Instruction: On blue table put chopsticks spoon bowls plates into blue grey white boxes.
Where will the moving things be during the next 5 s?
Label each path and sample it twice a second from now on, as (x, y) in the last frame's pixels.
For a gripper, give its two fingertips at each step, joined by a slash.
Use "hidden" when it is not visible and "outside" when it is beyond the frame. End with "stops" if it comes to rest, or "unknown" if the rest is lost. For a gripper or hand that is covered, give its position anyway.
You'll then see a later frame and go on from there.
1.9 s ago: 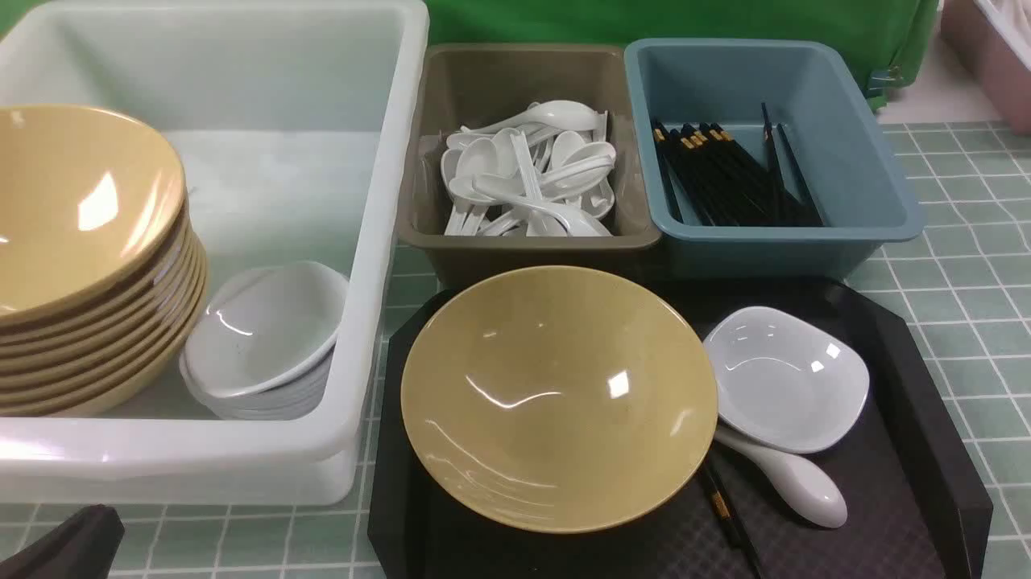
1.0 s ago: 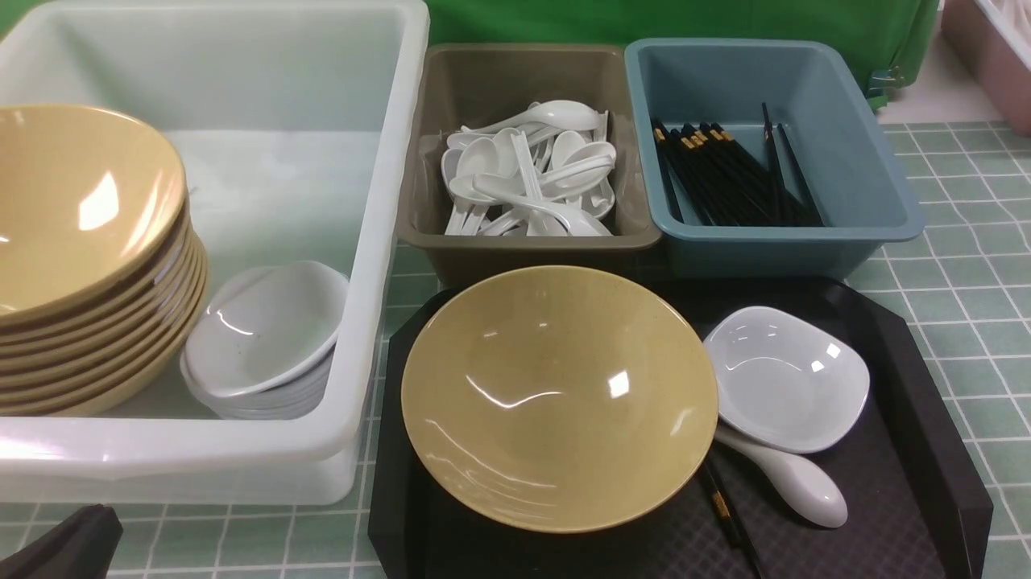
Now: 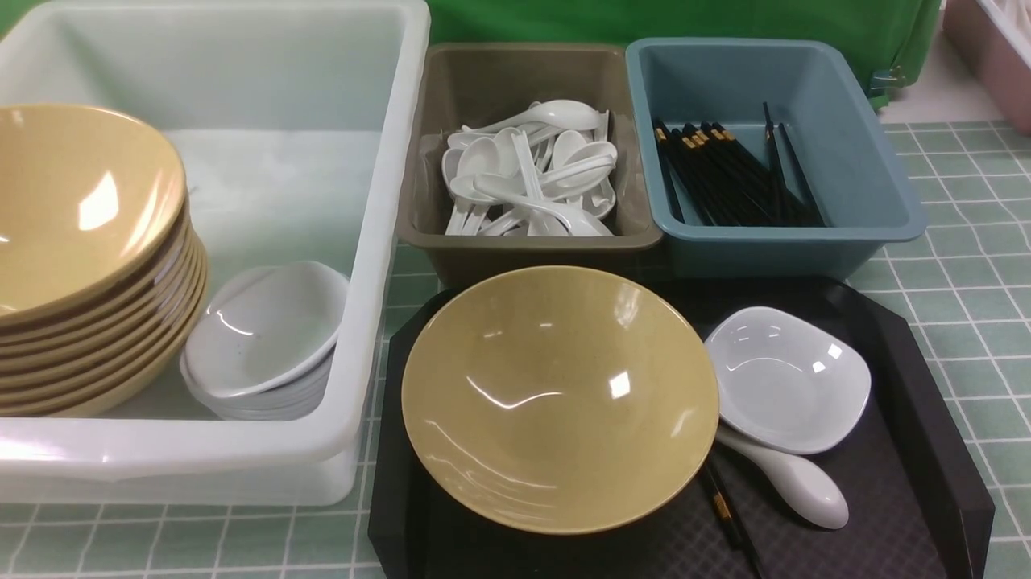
large yellow bowl: (559, 399) (559, 399) (559, 399) (559, 399) (559, 399) (591, 414) (604, 414) (610, 414) (641, 428) (497, 238) (107, 161)
robot's left gripper: outside outside (82, 215)/(82, 215) (634, 375)/(634, 375) (656, 360)/(657, 361) (690, 438)/(690, 438) (622, 341)/(658, 354) (506, 345)/(563, 377) (541, 367)/(550, 372) (432, 176)/(432, 176) outside
robot's right gripper: outside outside outside (961, 526)/(967, 521) (914, 544)/(919, 540) (911, 530)/(918, 525) (909, 522)/(917, 515) (907, 511)/(917, 504) stops

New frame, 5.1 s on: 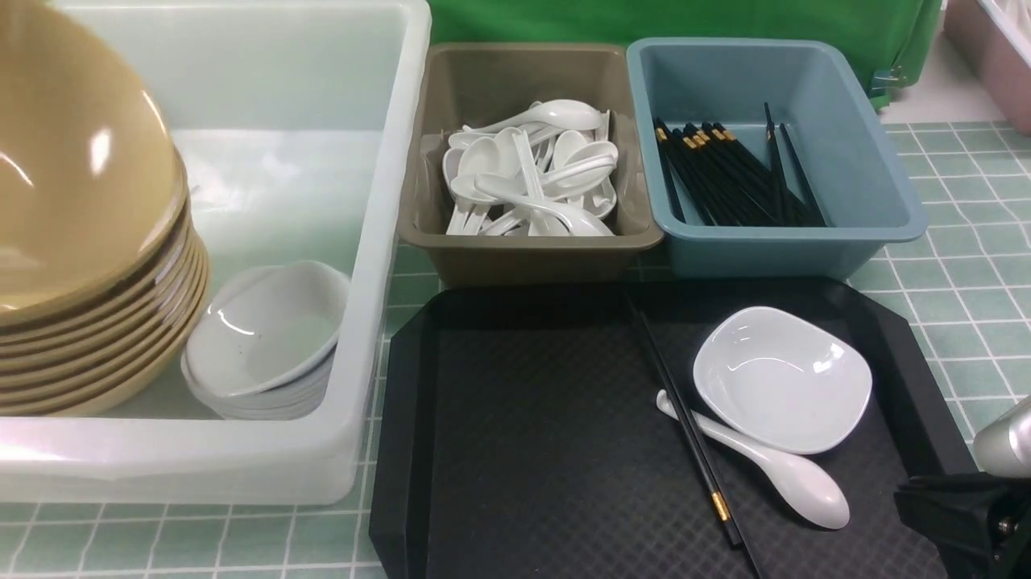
large yellow bowl: (19, 154) (25, 189) stops
small white dish: (781, 380) (781, 380) (781, 380) (780, 378) (778, 376) (777, 374) (569, 278) (290, 259) (267, 326) stops
white soup spoon: (764, 462) (764, 462) (764, 462) (767, 468) (771, 476) (776, 484) stops
robot's right gripper: (905, 507)/(919, 497) (902, 513)/(918, 501) (886, 517)/(912, 500) (830, 370)/(877, 338) (803, 384)/(845, 362) (816, 341)/(828, 335) (641, 223)/(650, 220) (362, 215)/(374, 212) (321, 248)/(353, 233) (342, 260)/(346, 257) (279, 361)/(282, 356)

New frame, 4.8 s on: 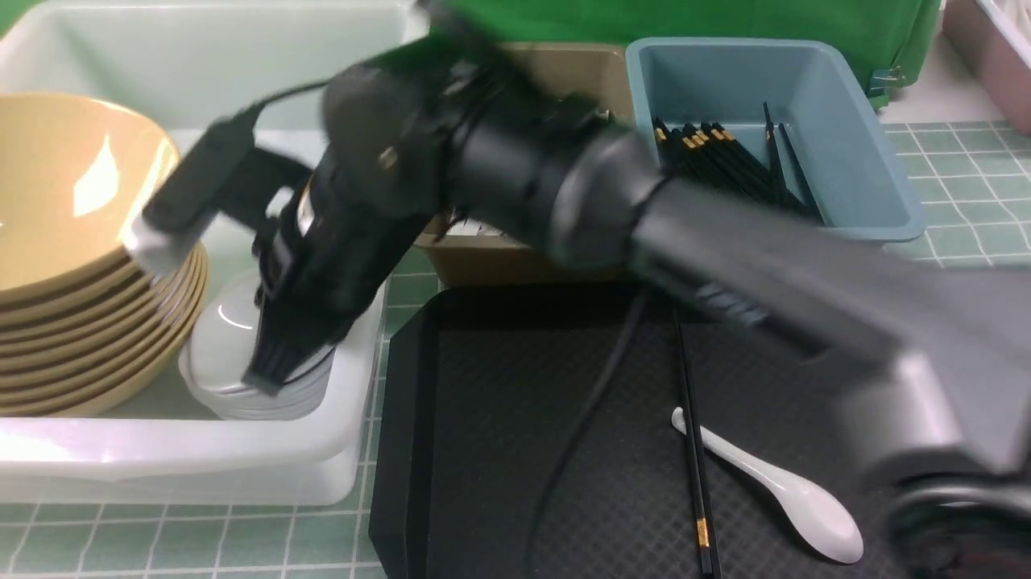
black chopstick: (696, 449) (696, 449) (696, 449) (696, 449) (693, 447) (677, 436) (672, 434) (648, 437) (691, 257) (760, 99) (773, 174)
black chopstick: (691, 437) (691, 437) (691, 437) (691, 436) (688, 429) (672, 402) (669, 400) (630, 409) (637, 415) stops
white soup spoon: (776, 486) (776, 486) (776, 486) (776, 483) (771, 477) (743, 460) (743, 460) (722, 436) (712, 430) stops
robot's right gripper: (291, 334)/(294, 329) (266, 356)/(269, 351) (633, 97)/(651, 83) (766, 509)/(798, 479) (759, 484)/(791, 457) (698, 453)/(740, 435) (641, 475)/(686, 462) (655, 473)/(671, 465) (683, 401)/(691, 395) (745, 87)/(759, 83) (719, 323)/(755, 309)

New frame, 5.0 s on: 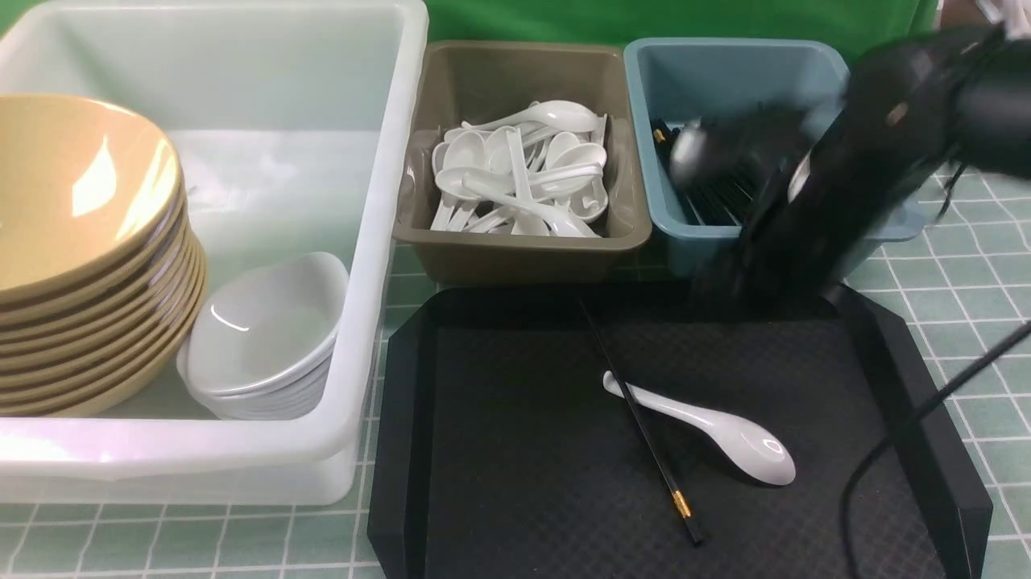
black chopstick: (640, 418) (635, 418) (631, 418) (619, 418) (659, 329) (712, 218) (733, 175) stops
white soup spoon: (709, 428) (709, 428) (709, 428) (698, 425) (686, 423) (675, 421) (668, 420) (665, 420) (633, 345) (523, 75) (533, 170)
robot's right gripper: (719, 323)/(755, 309) (677, 477)/(701, 461) (663, 477)/(688, 462) (624, 473)/(645, 460) (625, 292)/(634, 285) (727, 96)/(745, 90) (729, 335)/(765, 310) (654, 426)/(681, 392) (655, 418)/(677, 391) (511, 68)/(542, 46) (577, 135)/(612, 112)

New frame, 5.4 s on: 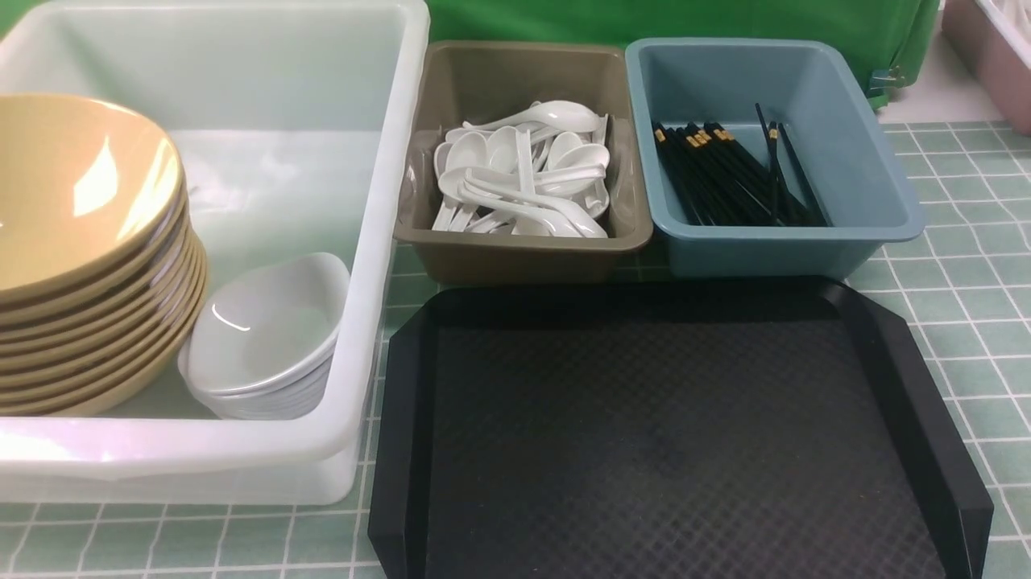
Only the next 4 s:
robot's left gripper: outside outside outside outside outside outside outside (72, 523)/(72, 523) (72, 522)/(72, 522)

